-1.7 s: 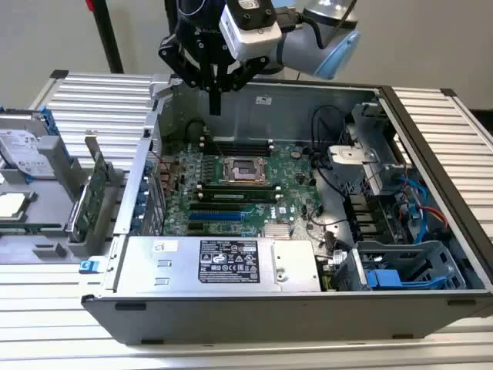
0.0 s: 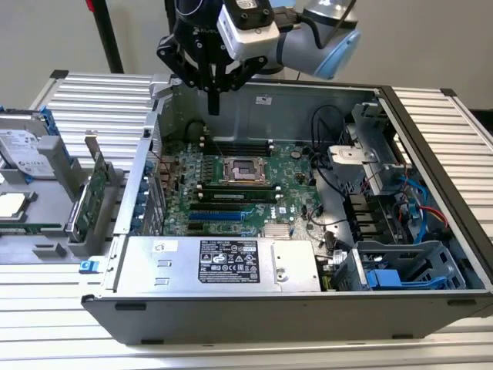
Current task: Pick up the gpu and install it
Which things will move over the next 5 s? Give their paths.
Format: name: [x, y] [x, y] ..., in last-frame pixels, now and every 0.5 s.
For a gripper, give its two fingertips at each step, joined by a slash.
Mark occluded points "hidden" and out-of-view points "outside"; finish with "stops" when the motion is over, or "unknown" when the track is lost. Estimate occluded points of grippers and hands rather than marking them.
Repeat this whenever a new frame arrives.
gripper: [213, 129]/[213, 129] [212, 129]/[212, 129] [210, 129]/[210, 129] [209, 129]/[209, 129] [207, 129]/[207, 129] [206, 129]/[206, 129] [205, 129]/[205, 129] [204, 129]/[204, 129] [202, 129]/[202, 129] stops

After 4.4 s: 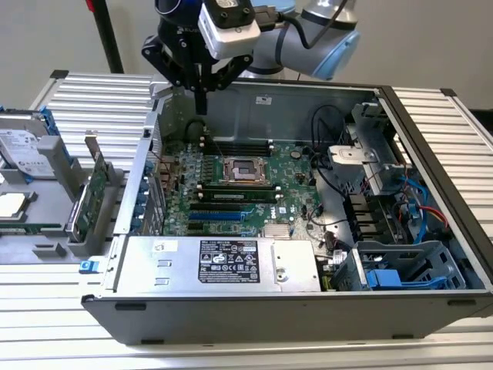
gripper: [201, 129]/[201, 129] [200, 129]/[200, 129] [198, 129]/[198, 129] [196, 129]/[196, 129] [194, 129]/[194, 129] stops

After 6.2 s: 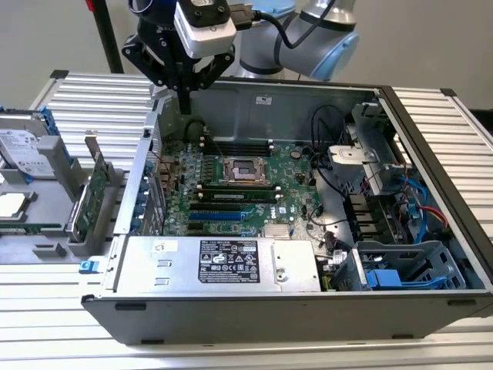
gripper: [186, 129]/[186, 129] [186, 129]/[186, 129] [185, 129]/[185, 129] [182, 129]/[182, 129] [178, 129]/[178, 129] [175, 130]/[175, 130] [172, 130]/[172, 130] [170, 130]/[170, 130] [168, 130]/[168, 130] stops

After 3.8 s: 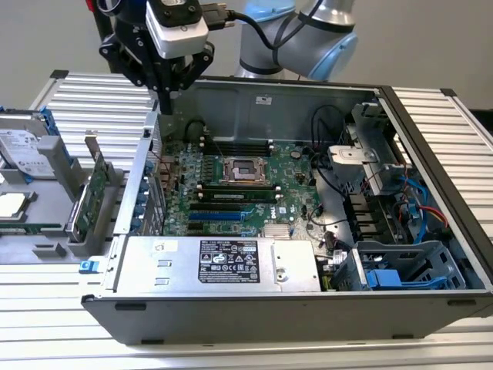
gripper: [169, 130]/[169, 130] [167, 130]/[167, 130] [166, 130]/[166, 130] [165, 130]/[165, 130] [164, 130]/[164, 130] [163, 130]/[163, 130] [162, 130]/[162, 130] [161, 130]/[161, 130] [160, 130]/[160, 130] stops

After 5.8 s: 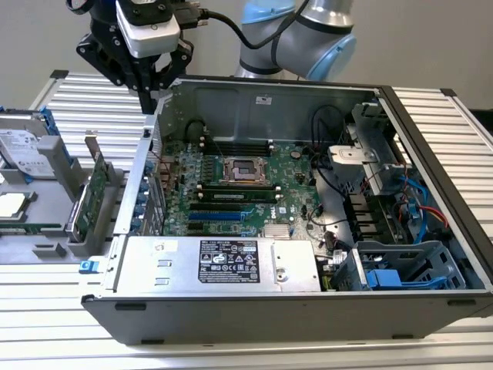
gripper: [152, 130]/[152, 130] [147, 130]/[147, 130] [142, 130]/[142, 130] [138, 130]/[138, 130] [134, 130]/[134, 130] [131, 130]/[131, 130] [127, 130]/[127, 130] [124, 130]/[124, 130] [121, 130]/[121, 130] [117, 130]/[117, 130] [114, 130]/[114, 130]

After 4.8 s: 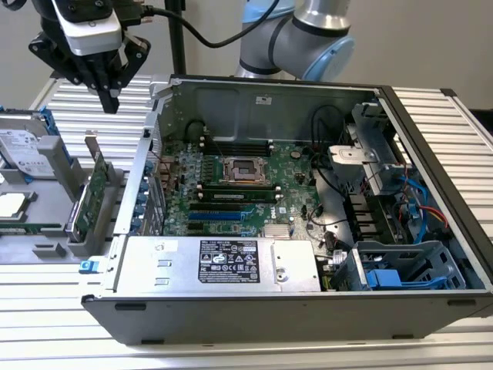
gripper: [116, 130]/[116, 130] [113, 130]/[113, 130] [110, 130]/[110, 130] [107, 130]/[107, 130] [104, 130]/[104, 130] [102, 130]/[102, 130] [99, 130]/[99, 130] [99, 130]/[99, 130] [98, 130]/[98, 130] [97, 130]/[97, 130] [91, 130]/[91, 130]

